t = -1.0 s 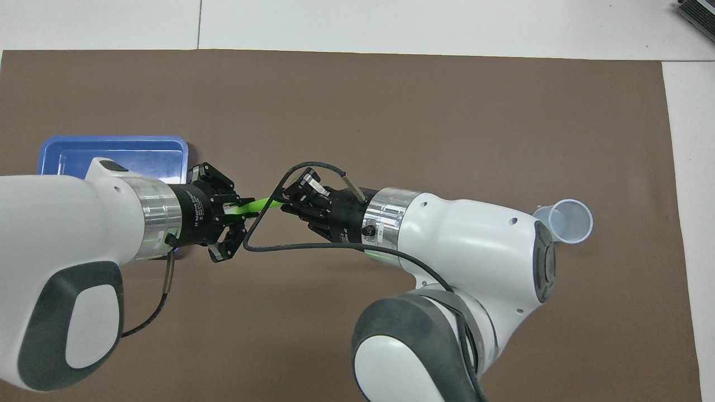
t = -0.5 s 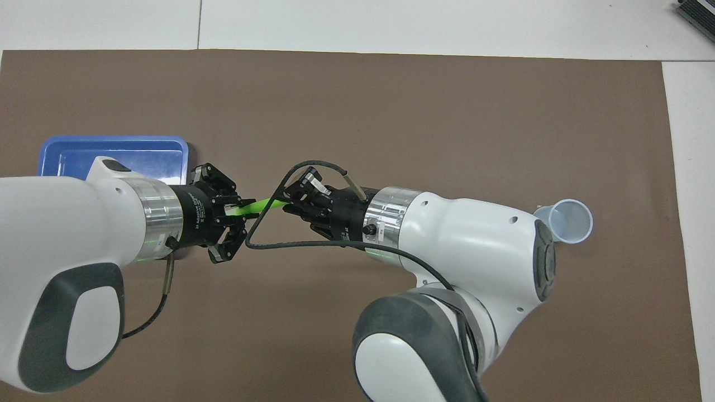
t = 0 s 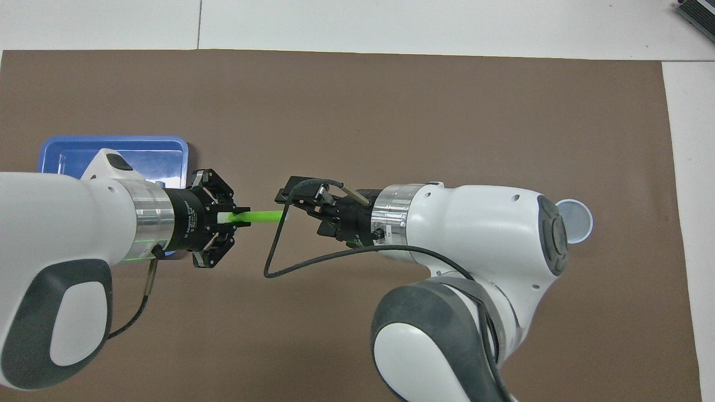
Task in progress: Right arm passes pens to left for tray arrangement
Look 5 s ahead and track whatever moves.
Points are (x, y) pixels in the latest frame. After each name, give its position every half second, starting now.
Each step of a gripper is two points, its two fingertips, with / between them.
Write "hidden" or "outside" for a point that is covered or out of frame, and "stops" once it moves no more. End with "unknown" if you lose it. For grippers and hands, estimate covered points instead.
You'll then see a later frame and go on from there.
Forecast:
green pen: (251, 217) (182, 245) (104, 268) (43, 278) (52, 254) (66, 236) (87, 224) (97, 215) stops
robot's left gripper: (245, 209)/(245, 220) (183, 230)/(178, 240) (98, 261)/(89, 266) (53, 268)/(43, 269) (59, 242)/(49, 243) (75, 225)/(66, 226) (95, 216)/(87, 216) (103, 213)/(81, 214) (107, 210)/(67, 212) (96, 202)/(55, 204) (81, 182)/(36, 186)
robot's right gripper: (317, 227)/(279, 197) (421, 225)/(374, 231) (502, 215)/(455, 235) (551, 190)/(500, 214) (556, 189)/(506, 211) (556, 186)/(506, 208) (573, 188)/(522, 208) (625, 180)/(570, 194) (633, 181)/(577, 193) (632, 187)/(575, 200) (622, 191)/(566, 205)

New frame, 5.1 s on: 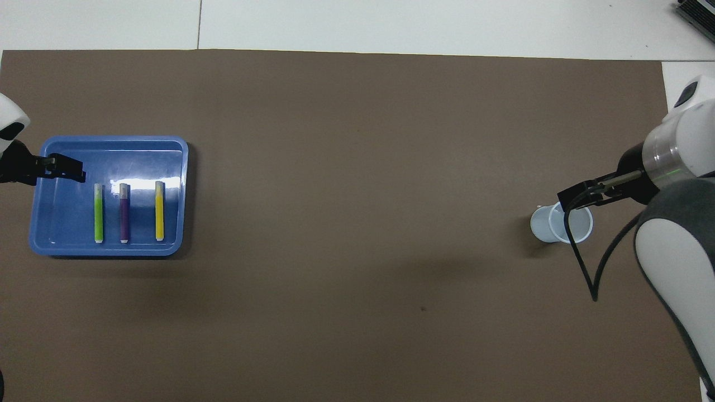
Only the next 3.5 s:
robot's left gripper: (80, 176)/(33, 179) (87, 155)/(35, 157) (78, 175)/(18, 176) (61, 209)/outside (71, 223)/(6, 225) (70, 224)/(8, 228) (82, 224)/(20, 226) (80, 220)/(18, 223)
robot's right gripper: (623, 191)/(566, 205) (624, 191)/(568, 204) (630, 191)/(573, 203) (628, 190)/(571, 203) (635, 184)/(579, 196) stops

